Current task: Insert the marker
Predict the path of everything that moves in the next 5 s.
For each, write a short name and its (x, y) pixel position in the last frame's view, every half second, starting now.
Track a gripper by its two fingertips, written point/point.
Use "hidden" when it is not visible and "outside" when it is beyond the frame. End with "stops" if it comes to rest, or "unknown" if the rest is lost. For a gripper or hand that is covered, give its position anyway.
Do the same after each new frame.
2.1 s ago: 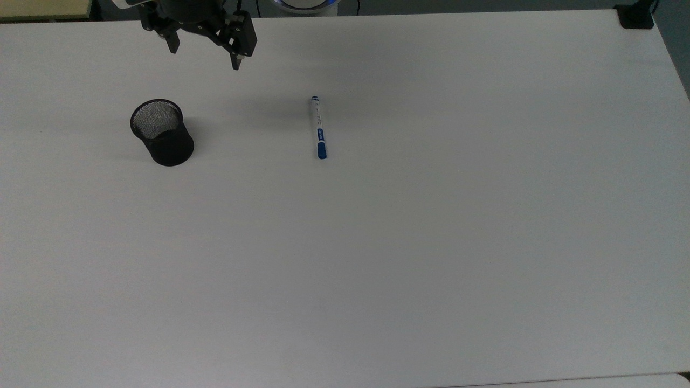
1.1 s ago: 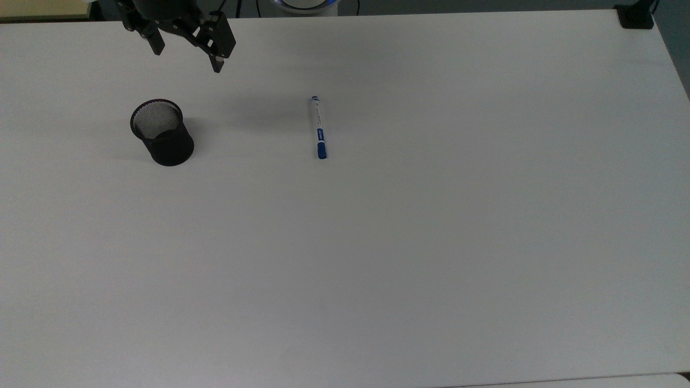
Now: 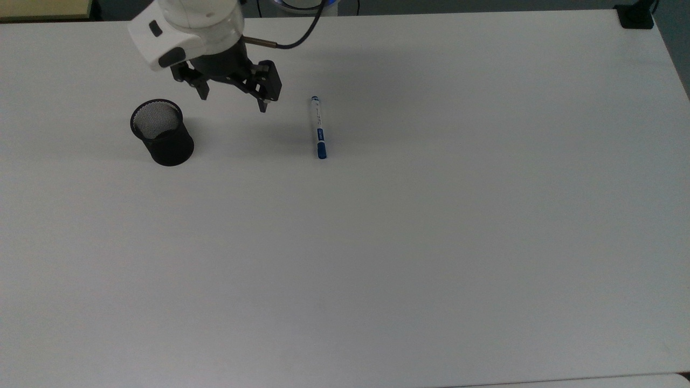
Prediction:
blue and white marker: (319, 127) (319, 127) (319, 127) hidden hidden hidden hidden hidden hidden hidden (304, 106)
gripper: (209, 99)/(262, 109) (254, 135)/(305, 140) (310, 138)/(356, 135) (315, 140)/(351, 135) (320, 150)/(347, 147) (322, 152)/(344, 149) (327, 152)/(338, 150) (327, 152)/(339, 150) (331, 153)/(339, 151) (331, 152)/(339, 151) (297, 126)/(307, 125)

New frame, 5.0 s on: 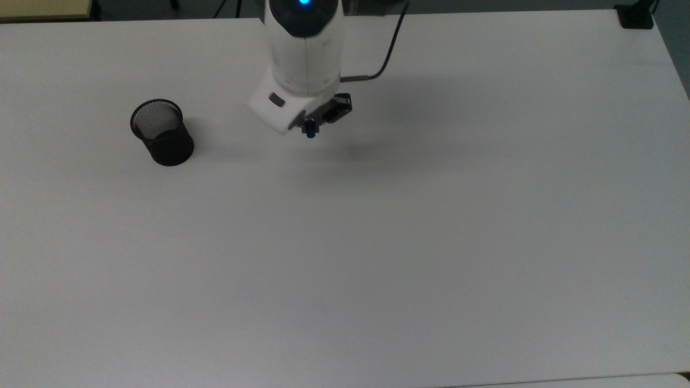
blue and white marker: (310, 107) (202, 87) (101, 95) (89, 97) (120, 106) (133, 120) (142, 126) (148, 131) stops
gripper: (301, 128)/(311, 127) (186, 104)/(197, 105) (66, 99)/(77, 102) (67, 104)/(77, 107) (97, 115)/(106, 118) (113, 129)/(122, 132) (126, 137)/(135, 139) (120, 131)/(144, 136) (120, 113)/(164, 122) (202, 62)/(256, 64) (240, 44)/(295, 47)

